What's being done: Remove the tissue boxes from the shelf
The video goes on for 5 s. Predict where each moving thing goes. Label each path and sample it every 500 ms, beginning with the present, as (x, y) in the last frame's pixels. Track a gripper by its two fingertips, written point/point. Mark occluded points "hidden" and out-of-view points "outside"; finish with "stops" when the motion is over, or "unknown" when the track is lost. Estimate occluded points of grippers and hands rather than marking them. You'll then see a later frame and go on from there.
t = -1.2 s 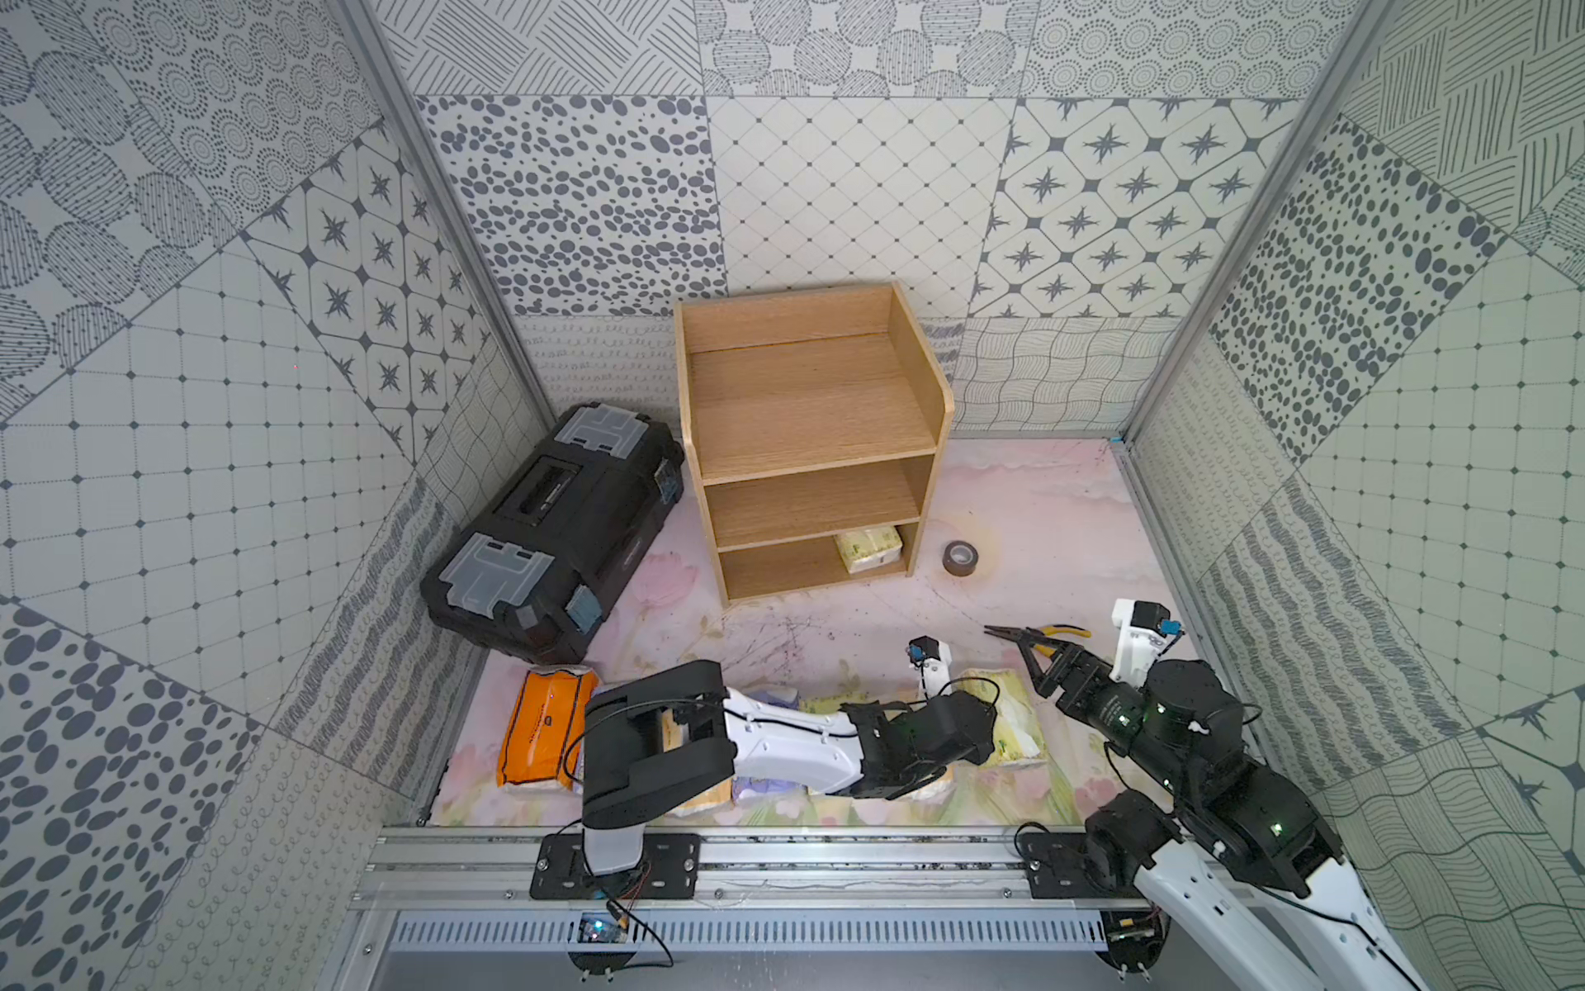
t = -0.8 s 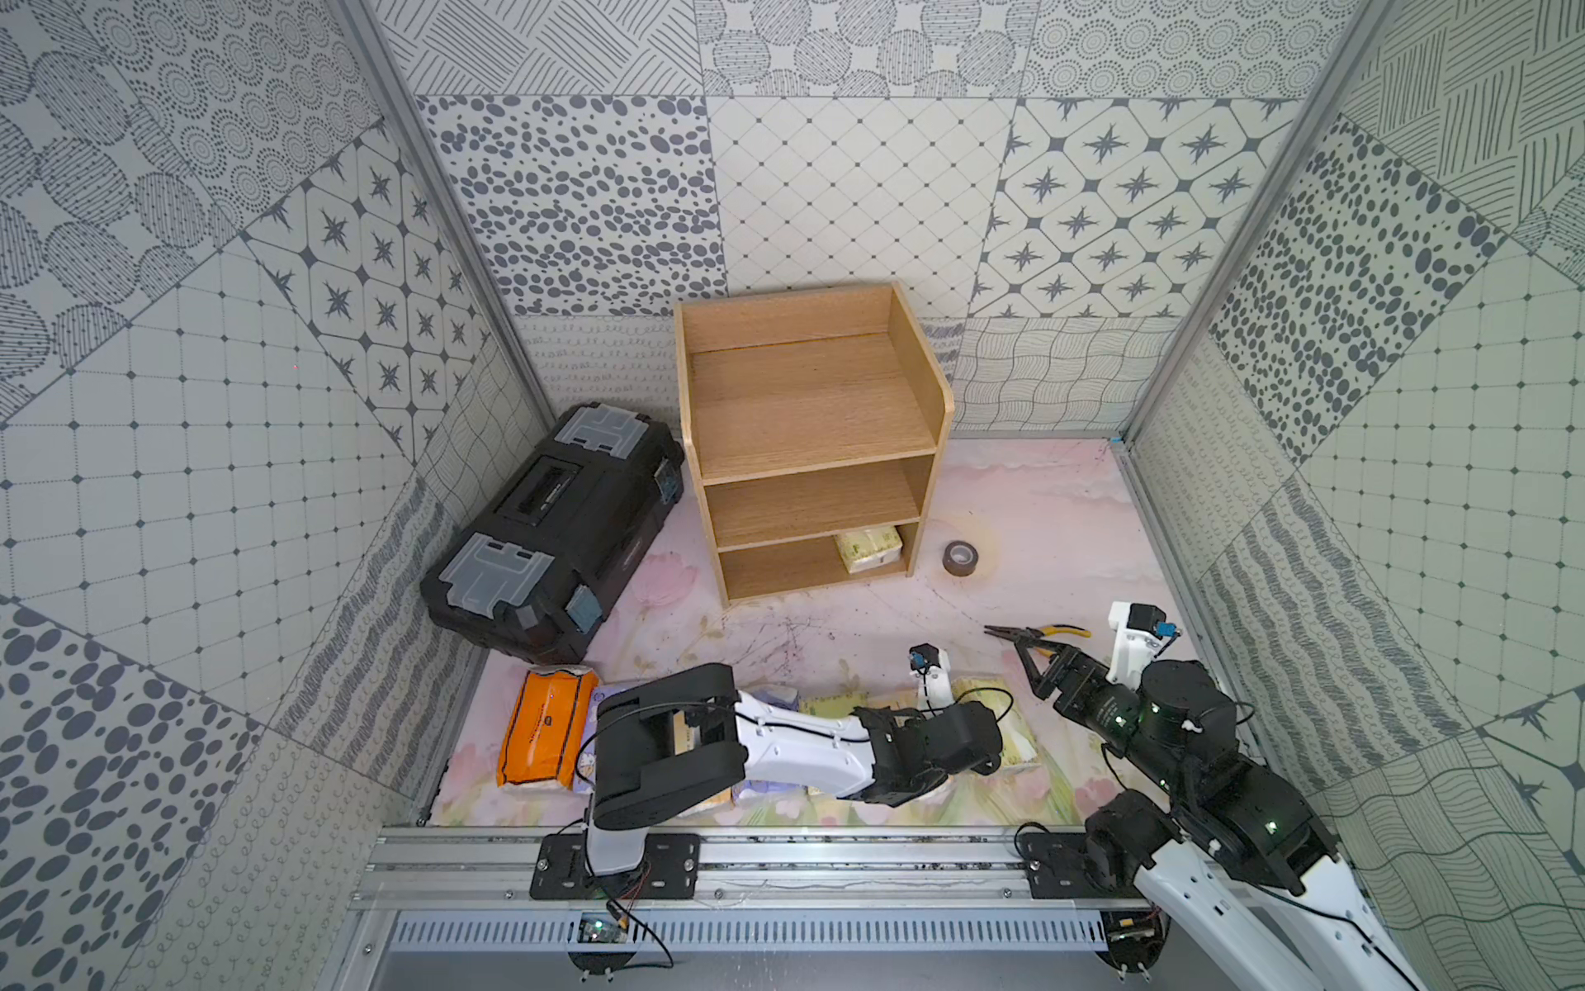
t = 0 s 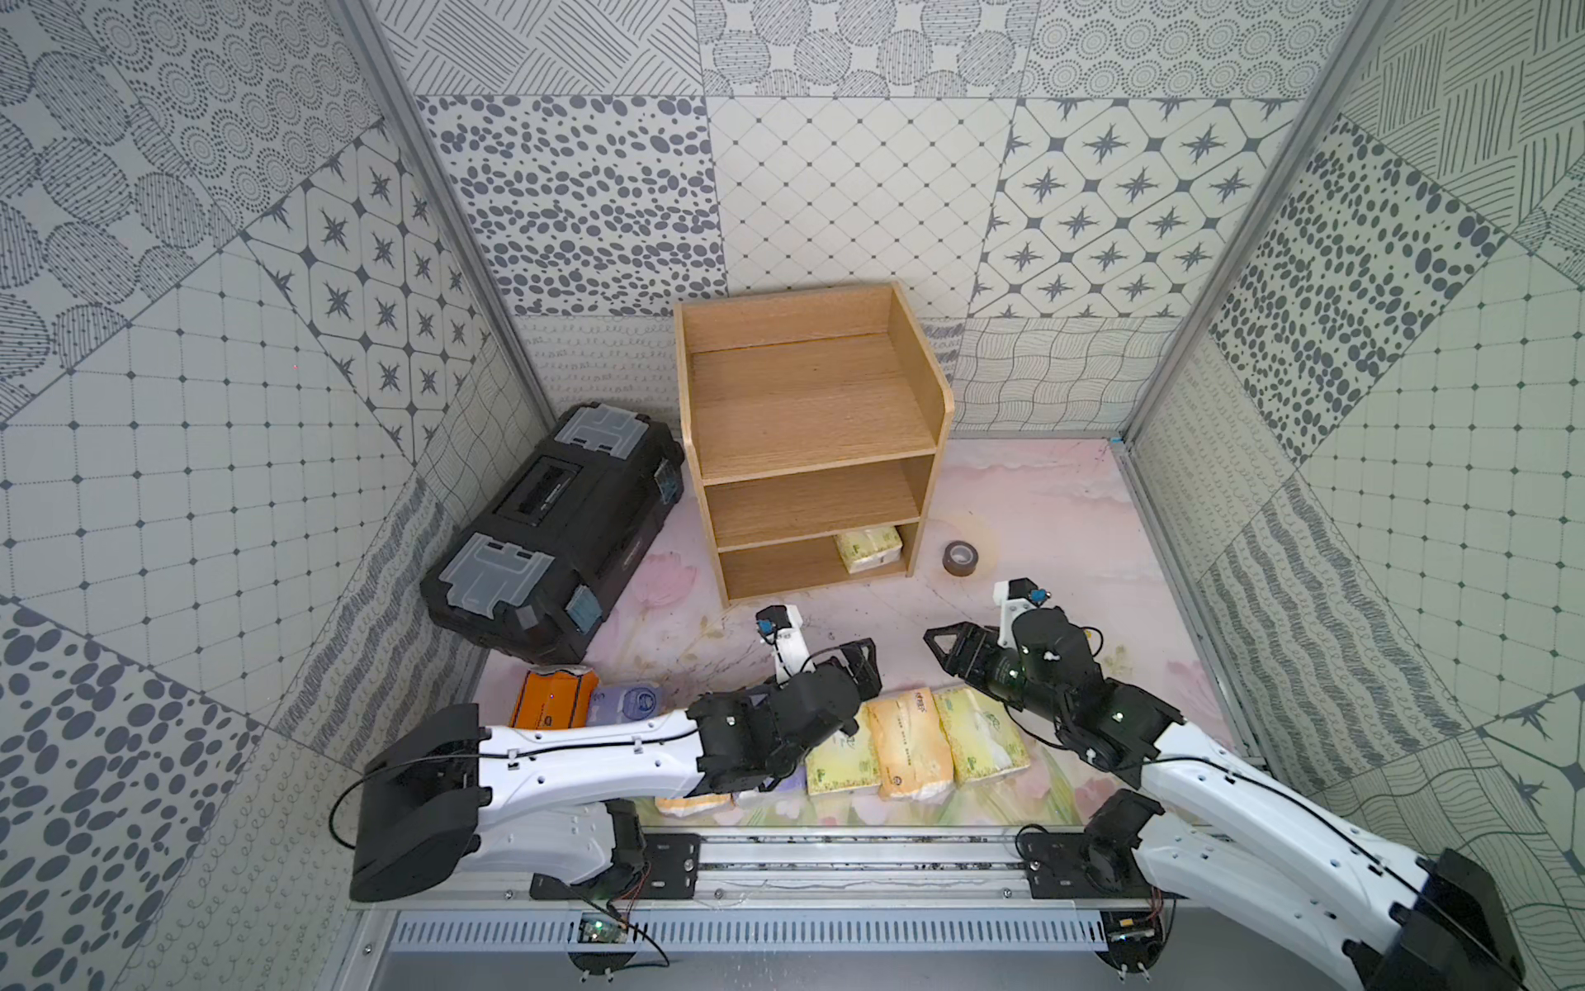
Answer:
yellow tissue pack: (867, 543) (867, 543) (867, 543) (867, 543) (867, 543) (867, 549) (870, 564) (883, 581) (902, 591) (914, 597) (954, 609)
robot's left gripper: (822, 662)/(874, 641) (769, 656)/(814, 630) (762, 660)/(802, 631) (760, 662)/(796, 633) (760, 664)/(794, 634) (769, 660)/(804, 627) (812, 635)/(841, 598) (853, 621)/(870, 576) (873, 603)/(877, 580) (887, 598)/(889, 587) (935, 599)/(941, 591)
robot's right gripper: (928, 633)/(954, 649) (875, 587)/(893, 608) (857, 564)/(866, 584) (855, 552)/(860, 568) (858, 557)/(859, 559) (860, 567)/(861, 569) (877, 586)/(878, 588) (889, 596)/(889, 598) (905, 610)/(905, 611) (931, 608)/(946, 633) (983, 618)/(1012, 634)

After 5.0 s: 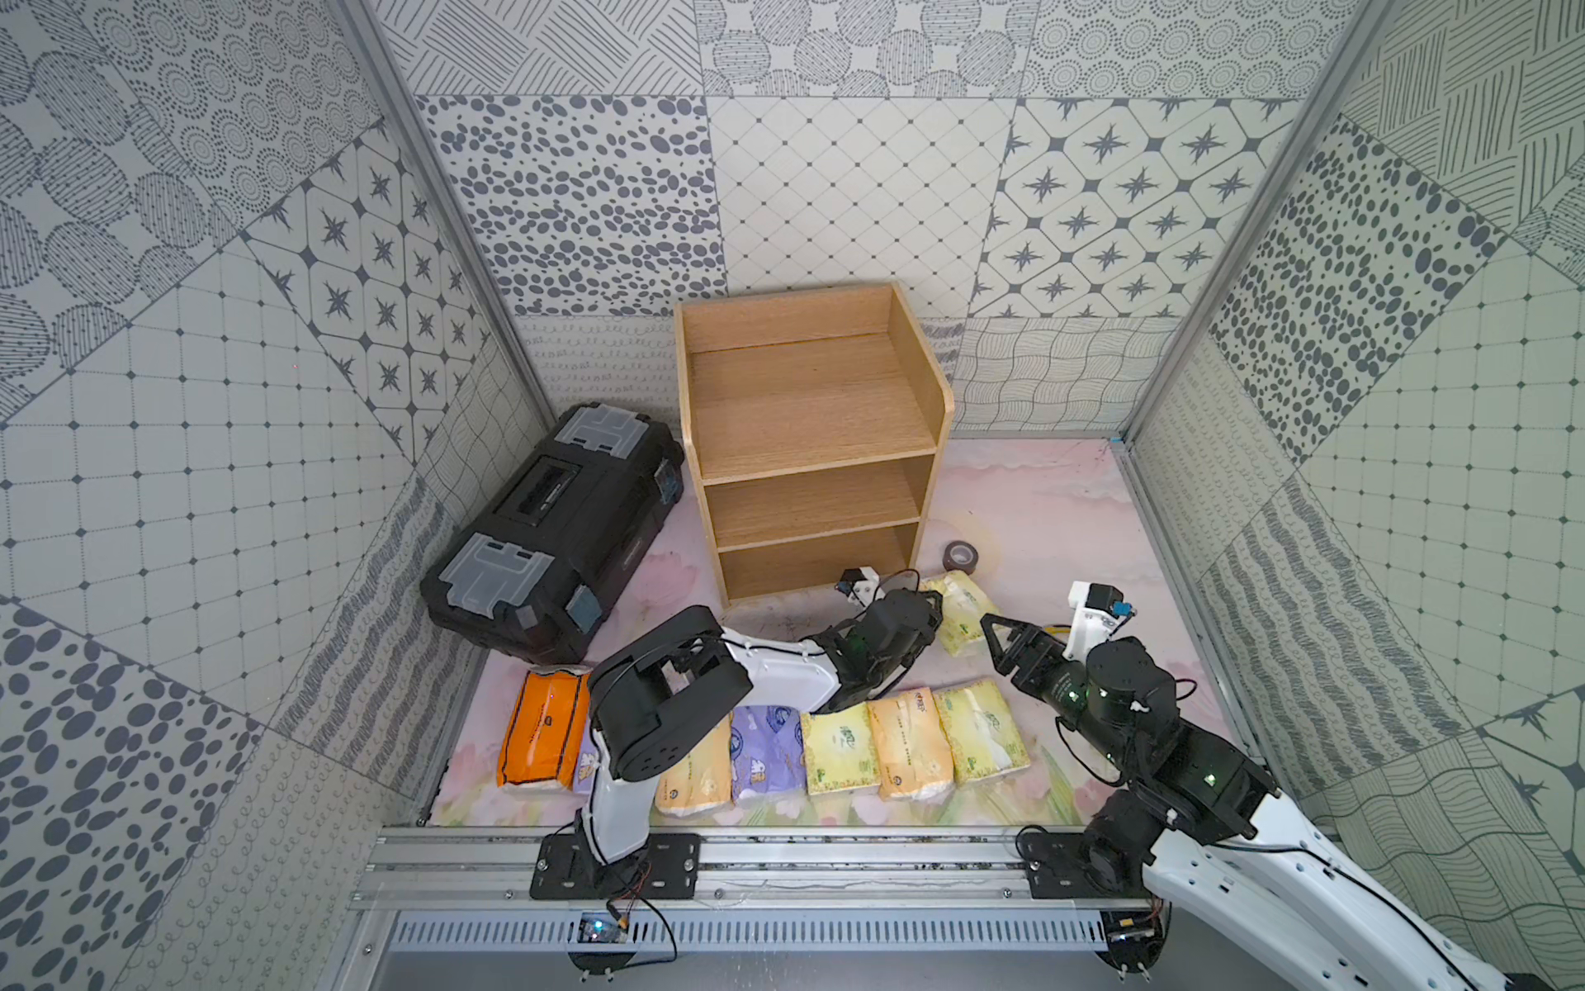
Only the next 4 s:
robot's left gripper: (936, 599)/(941, 591) (937, 616)/(944, 609) (907, 630)/(939, 603) (806, 638)/(851, 605) (669, 632)/(721, 597) (630, 608)/(688, 583) (622, 590)/(681, 573) (635, 603)/(691, 595) (639, 582)/(695, 575)
robot's right gripper: (983, 618)/(1012, 634) (988, 624)/(1019, 640) (999, 619)/(1031, 636) (1035, 613)/(1072, 642) (1072, 588)/(1118, 623) (1042, 569)/(1099, 585) (1017, 578)/(1073, 582) (1021, 565)/(1078, 569) (1020, 565)/(1076, 568)

